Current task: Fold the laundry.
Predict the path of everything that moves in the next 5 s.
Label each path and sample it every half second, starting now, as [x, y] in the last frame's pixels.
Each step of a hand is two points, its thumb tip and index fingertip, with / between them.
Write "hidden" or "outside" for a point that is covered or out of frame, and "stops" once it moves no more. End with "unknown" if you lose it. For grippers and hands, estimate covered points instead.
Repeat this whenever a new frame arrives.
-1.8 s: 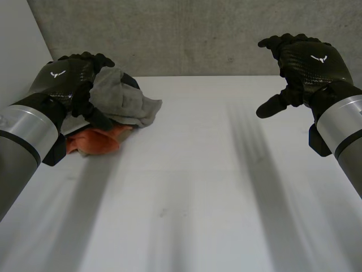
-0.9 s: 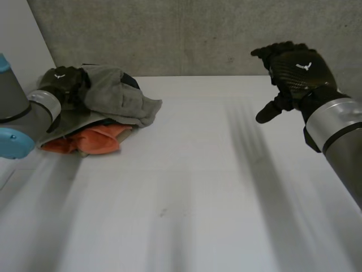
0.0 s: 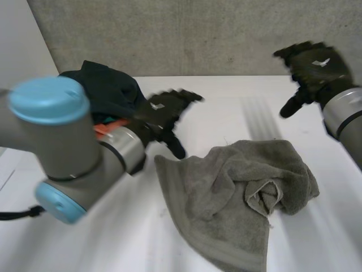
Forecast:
gray towel: [233, 196] [233, 196] [233, 196] [233, 196] [233, 196] [226, 120] [209, 173] [205, 167] [202, 161] [201, 114] [202, 74]
dark shorts: [85, 95] [80, 94] [75, 93] [71, 92] stops
left robot hand: [182, 156]/[202, 99] [161, 158]/[181, 103] [140, 161]/[160, 107] [132, 174]/[154, 123] [173, 220]/[198, 177] [160, 85]/[166, 62] [139, 194]/[158, 153] [130, 180]/[146, 140] [122, 167]/[134, 126] [110, 94]/[118, 67] [101, 36]/[105, 24]
right robot hand: [283, 114]/[274, 54] [289, 138]/[272, 81] [296, 161]/[269, 108] [300, 182]/[267, 133] [295, 192]/[265, 150] [284, 88]/[275, 71] [266, 187]/[244, 169] [256, 151]/[238, 135] [245, 116]/[232, 102] [274, 61]/[265, 48] [305, 26]/[296, 10]

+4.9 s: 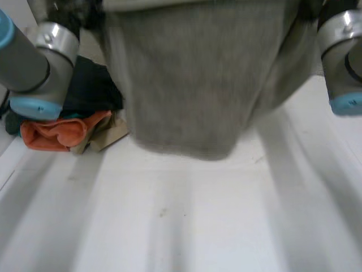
gray towel: [201, 68] [205, 99] [209, 130] [205, 134] [217, 167] [227, 184] [227, 169] [227, 169] [269, 176] [250, 175] [231, 175]
left robot hand: [100, 24]/[103, 11] [108, 87]/[113, 75] [116, 150]/[123, 139] [116, 159]/[121, 148] [110, 201]/[119, 190] [114, 209]/[129, 190] [130, 160]/[152, 124] [126, 160]/[148, 112] [115, 162]/[135, 110] [122, 169]/[144, 117] [129, 177]/[152, 124]
right robot hand: [305, 14]/[299, 0] [303, 71]/[285, 49] [301, 127]/[271, 97] [278, 141]/[265, 127] [317, 164]/[305, 154] [342, 173]/[328, 154] [328, 161]/[314, 127] [344, 191]/[330, 159] outside outside [290, 184]/[280, 162]

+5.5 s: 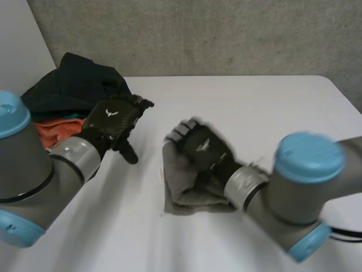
gray towel: [203, 177] [201, 176] [201, 176] [201, 173] [274, 134] [332, 110] [337, 116] stops
dark shorts: [71, 92] [71, 92] [71, 92] [71, 92] [71, 92] [71, 92] [71, 92] [70, 80] [114, 62] [165, 109] [199, 167]
left robot hand: [134, 162]/[153, 105] [185, 199]/[196, 152] [170, 162]/[193, 103] [190, 202]/[242, 133] [199, 197]/[253, 120] [202, 180]/[251, 98] [140, 138]/[174, 79] [45, 60]/[56, 39] [91, 25]/[102, 5] [130, 101]/[141, 77] [141, 192]/[151, 166]
right robot hand: [198, 186]/[166, 140] [226, 192]/[214, 148] [261, 167]/[248, 113] [229, 193]/[223, 160] [293, 146]/[291, 124] [346, 108]/[346, 90] outside [255, 163]/[234, 111] [275, 149]/[261, 94] [278, 152]/[263, 95] [273, 163]/[254, 107]

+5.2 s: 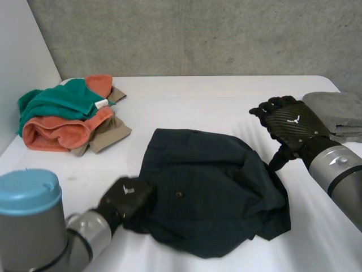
dark shorts: [212, 190] [204, 187] [196, 184] [188, 181] [186, 151] [193, 122] [185, 50] [191, 151] [200, 157] [204, 164] [214, 167]
left robot hand: [146, 228]/[155, 201] [134, 228]/[144, 197] [122, 228]/[133, 194] [110, 228]/[122, 190] [106, 119]/[114, 102] [119, 81]/[128, 72] [107, 54]/[113, 40] [128, 194]/[139, 178] [140, 138]/[152, 121] [144, 127]/[167, 91] [148, 143]/[172, 87]
right robot hand: [271, 168]/[250, 112] [262, 182]/[243, 138] [253, 196]/[236, 164] [244, 211]/[229, 190] [267, 107]/[256, 91] [262, 83]/[253, 74] [269, 50]/[261, 35] [255, 176]/[241, 160] [259, 148]/[249, 130] [269, 152]/[254, 125] [290, 165]/[276, 139]

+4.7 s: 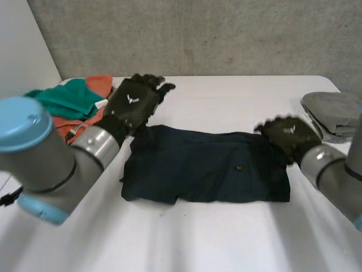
dark shorts: [205, 167] [221, 167] [197, 174] [183, 179] [184, 181] [181, 180] [182, 162] [232, 95] [337, 92] [337, 97] [338, 102]
left robot hand: [144, 135]/[174, 87] [150, 148]/[171, 87] [144, 133]/[160, 70] [146, 155]/[157, 99] [156, 175]/[169, 121] [171, 145]/[209, 85] [199, 165]/[260, 106] [195, 144]/[246, 54] [196, 131]/[246, 47] [155, 76]/[191, 21] [99, 55]/[118, 20]
right robot hand: [274, 162]/[255, 130] [300, 167]/[290, 145] [245, 149]/[230, 103] [214, 160]/[196, 107] [219, 187]/[199, 140] [207, 183]/[185, 136] [187, 175]/[168, 143] [247, 100]/[235, 71] [354, 94]/[351, 71] outside outside

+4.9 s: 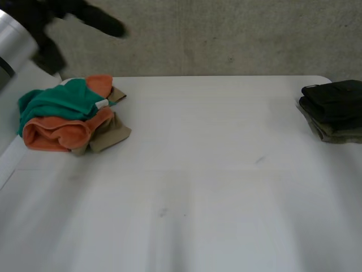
green towel: [61, 104] [57, 87] [123, 103] [230, 169] [222, 178] [214, 187] [209, 192] [209, 190] [184, 91] [173, 101] [176, 138]
left robot hand: [122, 32]/[147, 0] [49, 78]/[55, 45] [110, 91]/[126, 57] [190, 159]/[215, 98] [142, 140]/[155, 75] [93, 122]/[94, 52] [73, 130]/[71, 67] [94, 177]/[102, 140] outside [101, 144]/[100, 122] [101, 190]/[114, 154]
right robot hand: outside [254, 133]/[230, 81] [276, 141]/[258, 89] [267, 142]/[253, 88] [210, 163]/[192, 110] [153, 183]/[131, 131] [148, 190]/[126, 145] [221, 175]/[206, 148] outside [277, 137]/[271, 130] [274, 156]/[267, 147]

